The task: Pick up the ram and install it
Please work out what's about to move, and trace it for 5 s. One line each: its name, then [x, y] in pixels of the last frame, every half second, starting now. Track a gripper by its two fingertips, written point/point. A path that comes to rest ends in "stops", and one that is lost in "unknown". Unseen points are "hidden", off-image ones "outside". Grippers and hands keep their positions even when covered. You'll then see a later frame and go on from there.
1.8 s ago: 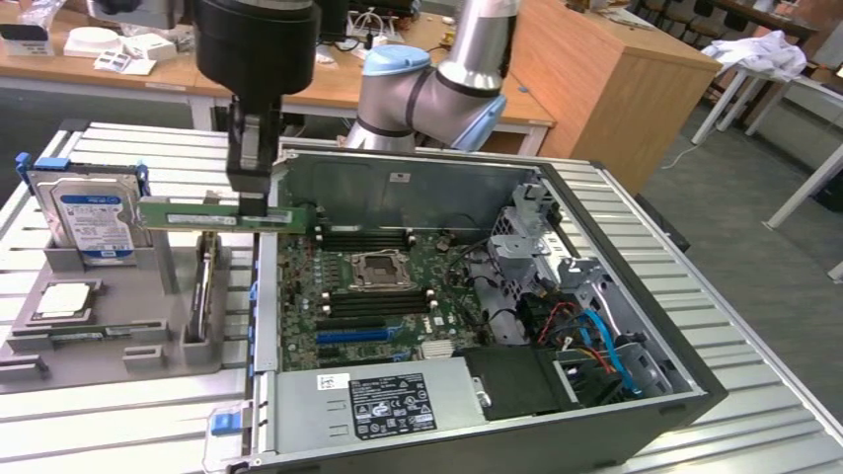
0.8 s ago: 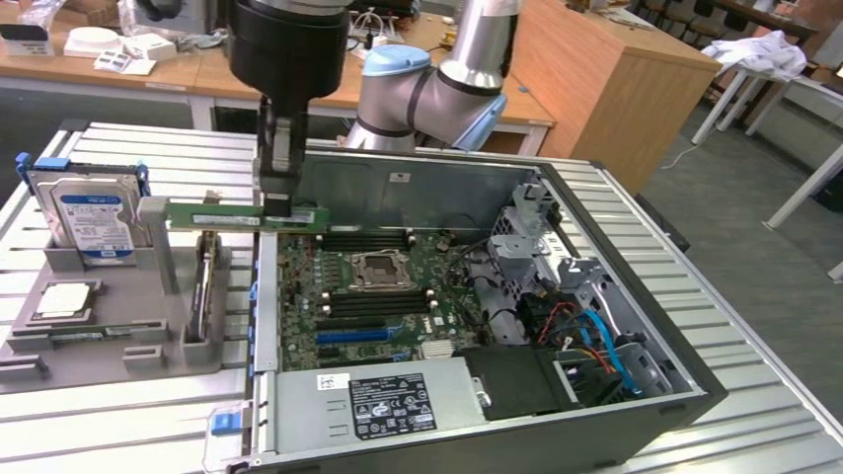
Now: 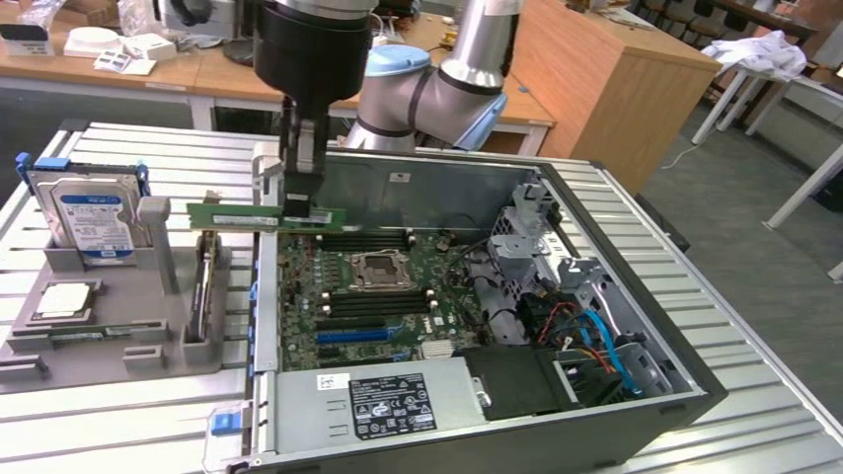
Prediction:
green RAM stick: [266, 219] [277, 219] [288, 219] [300, 219] [312, 219] [324, 219] [337, 220] [349, 220] [361, 220] [373, 220] [384, 220]
gripper: [297, 210]/[296, 211] [307, 210]/[307, 212] [317, 211]/[318, 212] [328, 211]/[329, 212] [340, 211]/[340, 212] [351, 211]/[351, 213] [363, 212]/[363, 213] [375, 212]/[376, 213] [387, 213]/[387, 214] [399, 213]/[399, 214] [409, 213]/[410, 214]

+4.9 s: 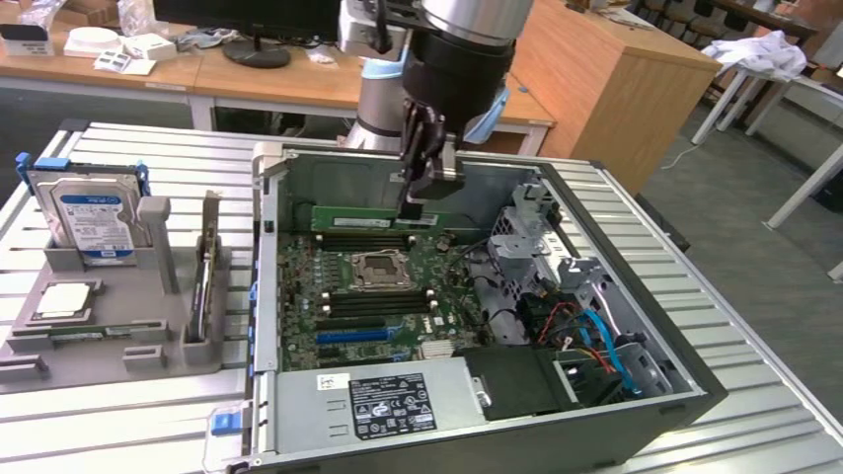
green RAM stick: [382, 220] [391, 220] [400, 221] [408, 221] [413, 219] [411, 215] [410, 210] [408, 206] [407, 201] stops
gripper: [407, 213]/[407, 214] [418, 214]/[418, 215] [428, 214]/[428, 215] [437, 214]/[437, 215] [438, 214]/[439, 215] [438, 213]/[438, 214] [435, 207]/[436, 208] [432, 201]/[433, 202] [430, 194]/[430, 195] stops

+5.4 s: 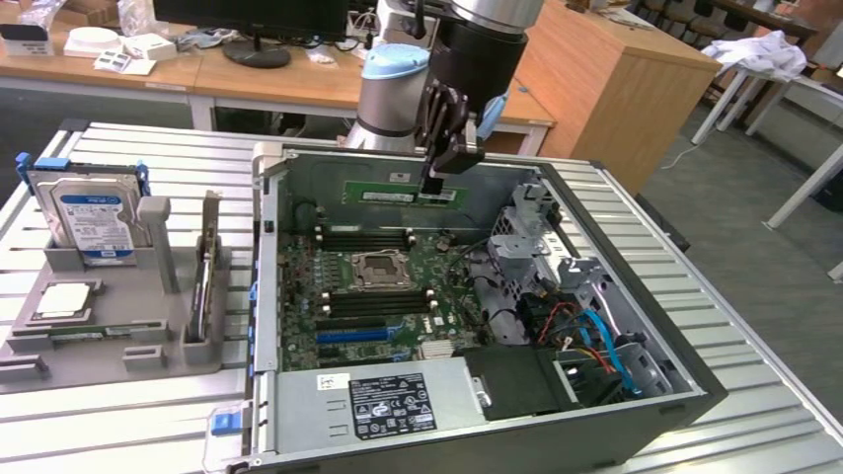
green RAM stick: [404, 195] [403, 197] [402, 200] [401, 203] [400, 205] [400, 207] [400, 209] [400, 212] [399, 215] stops
gripper: [427, 189]/[428, 190] [427, 191]/[427, 192] [426, 194]/[426, 195] [425, 198]/[425, 199] [424, 200]/[424, 201] [424, 201]/[424, 202] [424, 202]/[424, 203] [422, 206]/[423, 207] [421, 210]/[422, 211] stops

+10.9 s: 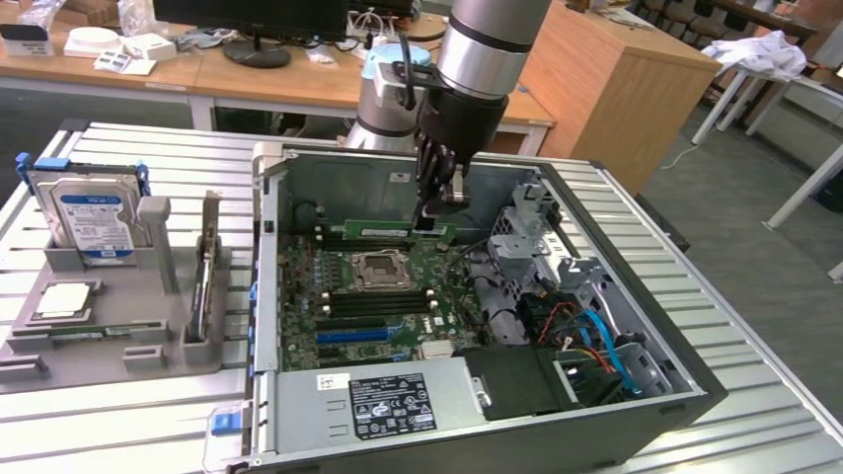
green RAM stick: [399, 232] [399, 232] [399, 232] [398, 234] [397, 239] [396, 242] [395, 246] [394, 249] [393, 253] [393, 257] [392, 260]
gripper: [420, 226]/[421, 227] [420, 226]/[421, 227] [420, 226]/[421, 227] [419, 229]/[420, 230] [418, 233]/[418, 234] [417, 237]/[417, 238] [416, 241]/[416, 242] [415, 245]/[415, 246] [414, 248]/[414, 249] stops

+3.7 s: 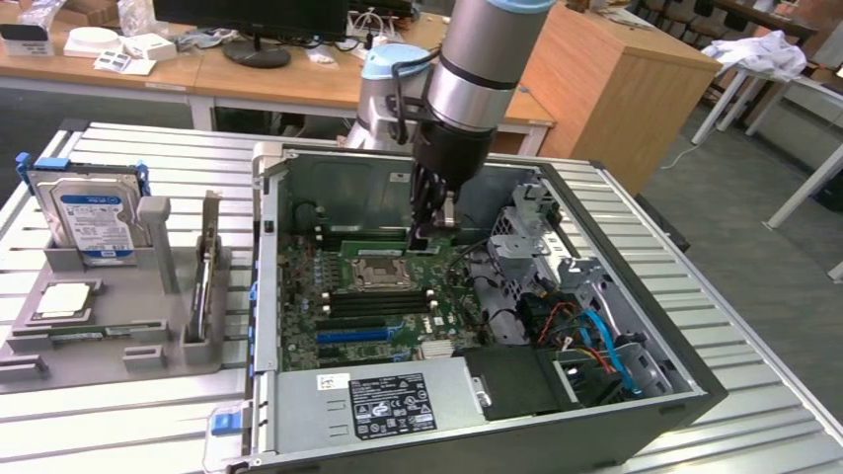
green RAM stick: [394, 250] [393, 254] [392, 258] [392, 261] [391, 264] [390, 267] stops
gripper: [414, 246]/[415, 247] [414, 250]/[414, 251] [413, 253]/[413, 254] [412, 256]/[412, 257] [411, 259]/[411, 260] [410, 262]/[410, 263] [409, 264]/[410, 265] stops

